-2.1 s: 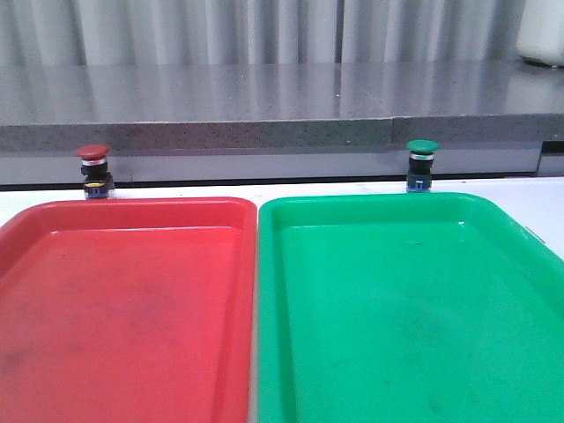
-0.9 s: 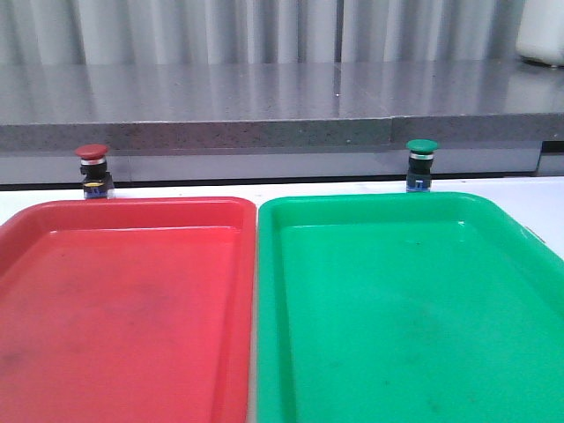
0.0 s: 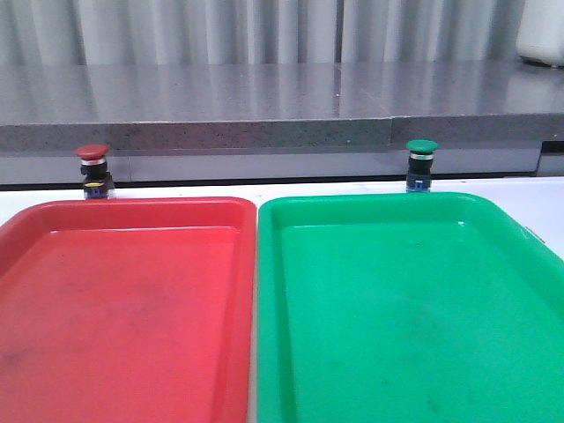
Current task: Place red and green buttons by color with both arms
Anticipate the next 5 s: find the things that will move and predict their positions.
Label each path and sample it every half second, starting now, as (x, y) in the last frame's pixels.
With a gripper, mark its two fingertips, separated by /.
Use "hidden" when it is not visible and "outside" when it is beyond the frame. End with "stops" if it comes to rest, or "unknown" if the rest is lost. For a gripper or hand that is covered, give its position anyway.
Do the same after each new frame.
red push button: (96, 173) (96, 173) (96, 173) (96, 173) (96, 173) (96, 173) (96, 169) (64, 161) (83, 278) stops
robot's left gripper: outside outside outside outside/(39, 30) (53, 113)/(108, 115) (82, 149)/(123, 150) (88, 136)/(112, 137) (48, 110)/(79, 110) (84, 237)/(116, 236) (80, 177)/(135, 174) outside

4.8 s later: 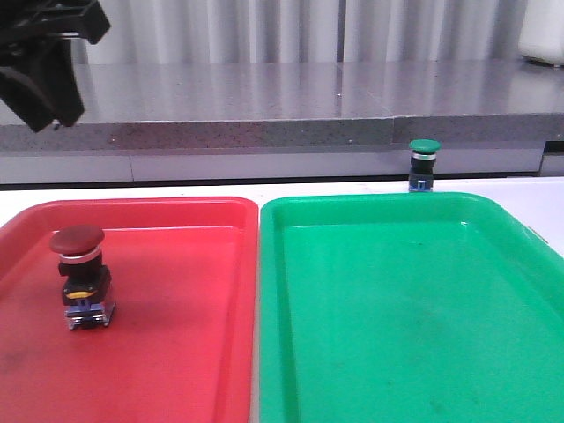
green push button: (421, 167) (421, 167) (421, 167) (421, 167) (421, 167) (421, 167) (421, 167) (421, 167) (424, 143) (432, 135) (422, 223)
robot's left gripper: (41, 92)/(63, 92) outside stops
robot's right gripper: outside outside outside outside outside (464, 84)/(526, 82) (401, 135)/(451, 138) (398, 165)/(435, 167) (403, 153)/(431, 155) (406, 97)/(438, 98) (387, 214)/(425, 211)

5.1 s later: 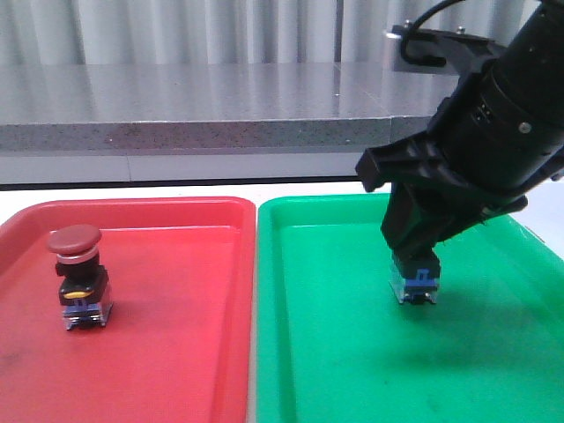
green push button: (417, 256) (416, 267) stops
robot's right gripper: (385, 236)/(423, 233) (379, 256)/(417, 253) (369, 216)/(433, 213) (494, 57)/(497, 58) outside outside stops

